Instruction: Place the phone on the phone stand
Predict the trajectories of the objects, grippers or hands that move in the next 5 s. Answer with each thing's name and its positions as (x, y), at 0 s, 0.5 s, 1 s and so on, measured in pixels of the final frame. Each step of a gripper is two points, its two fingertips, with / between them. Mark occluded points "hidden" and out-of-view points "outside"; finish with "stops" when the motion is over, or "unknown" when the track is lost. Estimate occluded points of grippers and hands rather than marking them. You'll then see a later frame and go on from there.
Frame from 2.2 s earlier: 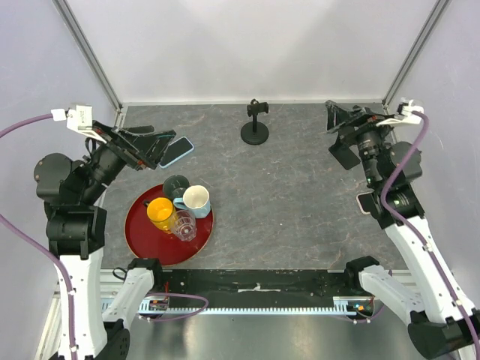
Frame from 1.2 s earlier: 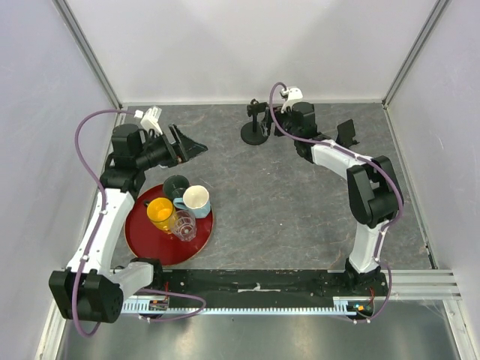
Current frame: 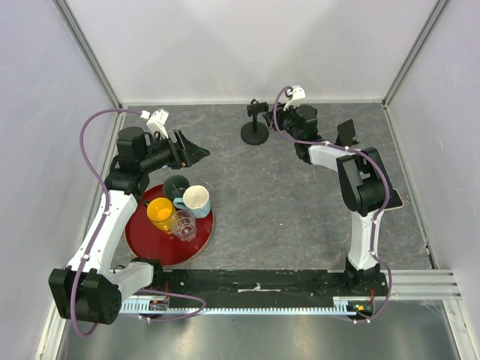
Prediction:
black round-base phone stand: (255, 124) (255, 124) (253, 123) (253, 140) (254, 158) (254, 173) stops
robot's left gripper: (197, 153)/(208, 152) (197, 152)/(208, 151) (197, 153)/(208, 152) (197, 153)/(208, 151) (197, 153)/(208, 152) (201, 153)/(211, 153) (204, 156)/(214, 156) (221, 157)/(231, 159) (232, 132)/(243, 135) (227, 140)/(240, 144) (229, 143)/(240, 147)
robot's right gripper: (264, 114)/(272, 112) (263, 111)/(271, 109) (266, 108)/(266, 108) (266, 127)/(266, 127) (264, 153)/(264, 153) (268, 165)/(268, 165) (254, 171)/(279, 168) (281, 176)/(309, 175) (339, 163)/(366, 177) (363, 183)/(380, 201) (374, 182)/(385, 203)

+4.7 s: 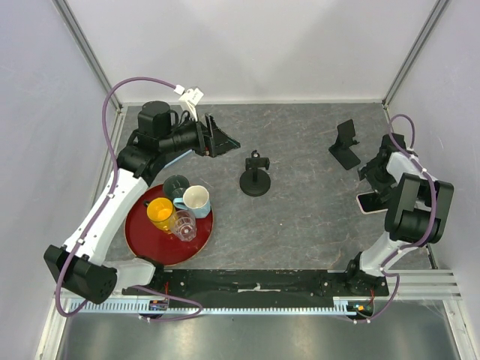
phone in cream case: (379, 200) (379, 200) (379, 200) (379, 200) (379, 200) (378, 197) (377, 193) (376, 191) (376, 191) (365, 187) (336, 172)
robot's left gripper: (227, 140)/(239, 144) (229, 143)/(241, 147) (229, 144)/(241, 147) (231, 144)/(242, 148) (232, 145)/(243, 149) (234, 146)/(245, 150) (235, 147)/(245, 150) (235, 147)/(246, 151) (235, 147)/(246, 151) (236, 147)/(246, 151) (241, 153)/(252, 157)
robot's right gripper: (364, 181)/(378, 201) (376, 182)/(387, 203) (379, 184)/(390, 203) (375, 185)/(390, 204) (379, 196)/(393, 217) (372, 187)/(384, 209) (374, 181)/(386, 202) (372, 182)/(386, 201) (373, 183)/(384, 199) (358, 184)/(372, 199) (339, 163)/(357, 173)

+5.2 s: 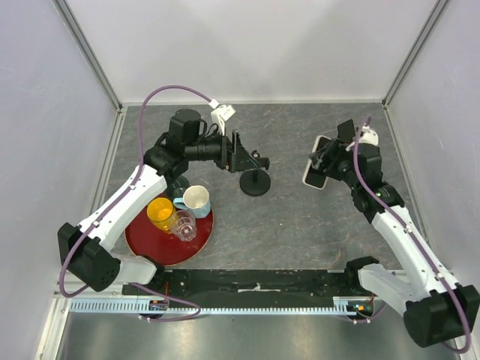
phone in cream case: (318, 162) (268, 163) (266, 160) (269, 163) (276, 179) (282, 208) (280, 213) (281, 214) (288, 209) (301, 200) (327, 182)
robot's left gripper: (249, 160)/(259, 165) (253, 168)/(265, 176) (259, 171)/(261, 172) (260, 173)/(260, 173) (268, 193)/(268, 193) (269, 217)/(269, 217) (269, 219)/(269, 219) (270, 223)/(270, 223) (269, 226)/(269, 226) (259, 178)/(266, 190) (249, 161)/(254, 164)
robot's right gripper: (312, 156)/(330, 163) (259, 156)/(279, 159) (258, 154)/(278, 159) (280, 152)/(308, 151) (290, 177)/(311, 164) (287, 208)/(297, 190) (279, 218)/(283, 205) (282, 214)/(284, 208) (281, 218)/(282, 214) (304, 194)/(306, 191) (328, 178)/(331, 177)

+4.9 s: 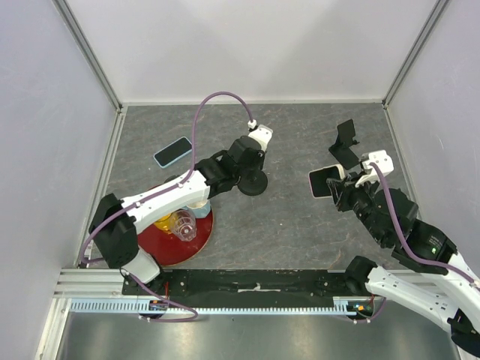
black round-base phone stand: (253, 174) (251, 173) (252, 173) (253, 173) (260, 184) (265, 200) (263, 205) (263, 209) (262, 209) (260, 197) (254, 187)
phone in cream case: (328, 182) (323, 183) (314, 185) (302, 189) (287, 198) (259, 204) (247, 203) (244, 205) (245, 203) (249, 194) (250, 187)
robot's left gripper: (249, 161)/(255, 164) (240, 161)/(252, 167) (234, 154)/(243, 158) (240, 157)/(243, 158) (249, 166)/(249, 166) (257, 182)/(257, 182) (256, 187)/(256, 187) (256, 191)/(256, 191) (255, 193)/(255, 193) (250, 179)/(250, 179) (245, 172)/(245, 172)
robot's right gripper: (327, 178)/(331, 178) (323, 181)/(327, 180) (314, 184)/(317, 182) (310, 185)/(314, 183) (289, 195)/(291, 192) (259, 204)/(261, 200) (247, 200)/(247, 197) (244, 203)/(244, 199) (245, 201)/(244, 198) (252, 191)/(253, 188) (260, 181)/(263, 179)

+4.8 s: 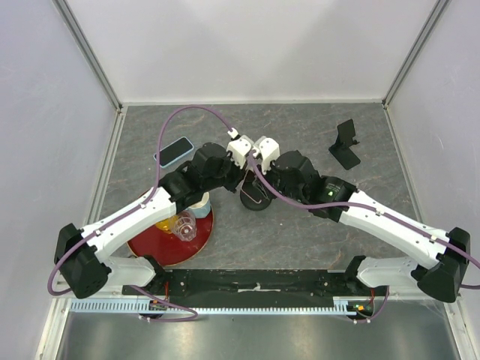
black round-base phone stand: (255, 187) (253, 185) (271, 180) (286, 175) stops
phone in cream case: (252, 187) (249, 184) (267, 172) (282, 163) (281, 165) (283, 165) (289, 165) stops
robot's left gripper: (244, 172)/(244, 172) (238, 170)/(238, 170) (237, 168)/(237, 168) (228, 157)/(228, 157) (228, 157)/(228, 157) (233, 160)/(233, 160) (243, 165)/(245, 167) stops
robot's right gripper: (257, 182)/(259, 179) (253, 178)/(256, 177) (253, 174)/(257, 173) (280, 156)/(284, 155) (282, 167)/(297, 164) (286, 170)/(302, 166) (304, 167)/(328, 160) (294, 162)/(320, 166) (282, 154)/(309, 164) (284, 149)/(309, 161) (281, 149)/(305, 154)

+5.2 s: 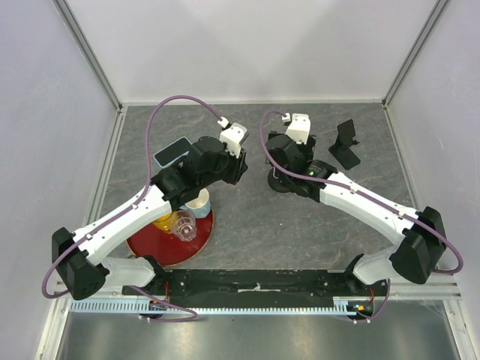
black round-base phone stand: (283, 172) (262, 153) (247, 130) (241, 122) (238, 118) stops
phone in cream case: (287, 160) (264, 139) (249, 115) (243, 107) (240, 103) stops
black folding phone stand: (345, 146) (345, 146) (345, 146) (345, 146) (345, 146) (345, 146) (345, 146) (345, 146) (345, 146) (343, 146) (332, 145)
robot's left gripper: (241, 163)/(247, 166) (227, 155)/(234, 159) (217, 149)/(226, 152) (214, 147)/(223, 150) (214, 147)/(222, 149) (211, 146)/(219, 147) (209, 145)/(217, 146) (213, 146)/(221, 147) (218, 150)/(225, 151) stops
robot's right gripper: (276, 148)/(301, 150) (256, 124)/(279, 125) (239, 99)/(261, 100) (235, 93)/(257, 95) (232, 87)/(253, 89) (227, 90)/(251, 91) (238, 93)/(265, 90) (328, 112)/(353, 120) (362, 125)/(374, 139) (341, 121)/(350, 132) (336, 121)/(352, 132)

